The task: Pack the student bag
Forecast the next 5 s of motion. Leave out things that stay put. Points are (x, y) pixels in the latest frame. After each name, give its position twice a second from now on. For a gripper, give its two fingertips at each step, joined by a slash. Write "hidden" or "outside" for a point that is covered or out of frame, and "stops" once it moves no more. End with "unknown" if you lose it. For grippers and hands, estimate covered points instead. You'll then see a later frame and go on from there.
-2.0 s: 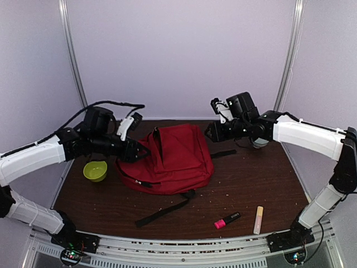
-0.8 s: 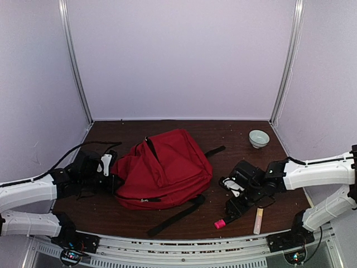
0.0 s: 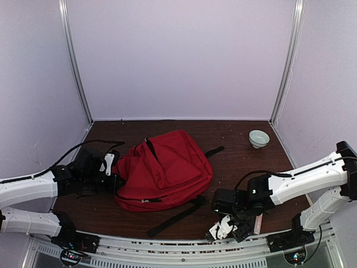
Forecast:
red backpack: (165, 173) (165, 173) (166, 173) (172, 178) (185, 187) (182, 188) stops
pink and black highlighter: (228, 221) hidden (228, 221) hidden (204, 164) (206, 151) (208, 151) (210, 154) (212, 157) (207, 162) (200, 168)
left gripper: (126, 180)/(124, 184) (129, 182)/(127, 185) (130, 182)/(129, 185) (149, 194)/(147, 197) (186, 216)/(183, 220) (174, 166)/(163, 176) (163, 171)/(152, 176) (175, 168)/(158, 171) (173, 171)/(160, 176) (166, 167)/(159, 170) (167, 161)/(163, 165)
right gripper: (228, 217)/(234, 224) (227, 217)/(233, 224) (227, 216)/(232, 223) (219, 200)/(223, 206) (201, 165)/(203, 169) (203, 151)/(204, 155) (204, 151)/(205, 154) (206, 154)/(208, 156) (209, 157)/(210, 160) (204, 163)/(205, 165) (197, 169)/(198, 172)

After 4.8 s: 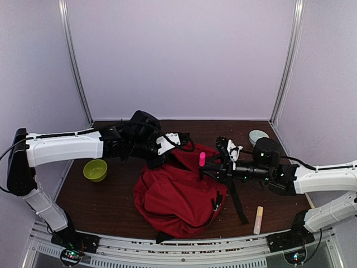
red backpack: (181, 190) (186, 193) (188, 193) (188, 191) (189, 189) (189, 189) (188, 190) stops
pink and black highlighter: (202, 166) (196, 172) (192, 175) hidden (185, 166) (185, 166) (184, 166) (181, 167) (181, 167) hidden hidden
pale orange highlighter: (258, 220) (258, 220) (258, 220) (258, 220) (258, 220) (258, 220) (253, 219) (250, 204) (208, 163) (182, 172) (184, 163)
left gripper: (166, 160)/(162, 164) (169, 163)/(164, 168) (171, 165)/(165, 170) (169, 165)/(163, 170) (167, 166)/(161, 171) (166, 166)/(160, 171) (162, 166)/(157, 171) (156, 169)/(151, 174) stops
right gripper: (199, 167)/(200, 170) (192, 171)/(193, 175) (188, 171)/(190, 178) (199, 164)/(205, 172) (232, 176)/(237, 187) (253, 210)/(258, 216) (249, 216)/(256, 218) (246, 200)/(254, 203) (204, 159)/(207, 163) (178, 168)/(178, 175) (181, 158)/(180, 167)

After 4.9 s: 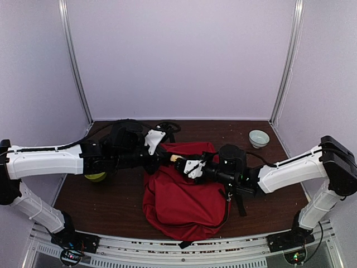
pink and black highlighter: hidden hidden hidden (183, 170) (186, 171) (190, 173) hidden hidden hidden hidden hidden
pale orange highlighter: (184, 162) (188, 174) hidden hidden hidden (187, 176) hidden hidden hidden hidden hidden
left gripper: (158, 167)/(153, 173) (159, 167)/(154, 172) (151, 173)/(146, 179) (148, 178)/(143, 184) (158, 179)/(155, 185) (165, 176)/(163, 179) (159, 172)/(158, 176) (150, 175)/(148, 178) (147, 178)/(145, 181) (148, 178)/(146, 181) (150, 178)/(148, 182)
right gripper: (178, 160)/(177, 166) (202, 144)/(204, 175) (198, 153)/(208, 175) (196, 163)/(209, 177) (195, 178)/(203, 188) (211, 170)/(219, 180) (183, 169)/(190, 178) (166, 178)/(174, 187) (165, 182)/(174, 191) (165, 180)/(175, 189) (168, 177)/(177, 186)

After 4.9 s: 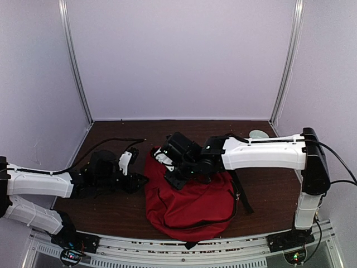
red backpack: (190, 193) (192, 193) (195, 193) (197, 194) (196, 194) (195, 194) (194, 195) (193, 195) (193, 195) (191, 195) (186, 195)
left gripper: (149, 178)/(147, 181) (159, 179)/(156, 182) (168, 179)/(165, 183) (176, 180)/(171, 184) (171, 182)/(166, 188) (169, 183)/(163, 190) (168, 185)/(161, 191) (166, 186)/(159, 192) (165, 183)/(158, 190) (163, 183)/(156, 190) (157, 184)/(150, 191)
right gripper: (167, 178)/(177, 187) (170, 174)/(178, 181) (173, 170)/(178, 175) (174, 166)/(178, 170) (167, 165)/(170, 169) (164, 166)/(167, 170) (166, 170)/(170, 175) (172, 170)/(176, 174) (180, 165)/(183, 169) (191, 169)/(194, 172) (204, 168)/(206, 171)

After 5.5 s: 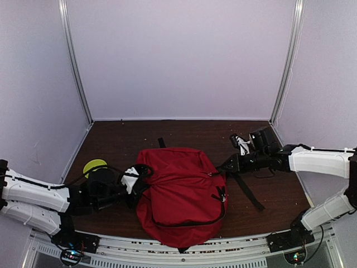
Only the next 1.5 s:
red backpack: (181, 196) (174, 184) (169, 174) (168, 174)
left gripper: (150, 186)/(143, 193) (149, 165)/(144, 172) (147, 143)/(142, 151) (126, 136)/(119, 152)
right gripper: (218, 167)/(220, 170) (234, 157)/(236, 161) (246, 149)/(249, 154) (256, 149)/(261, 162)

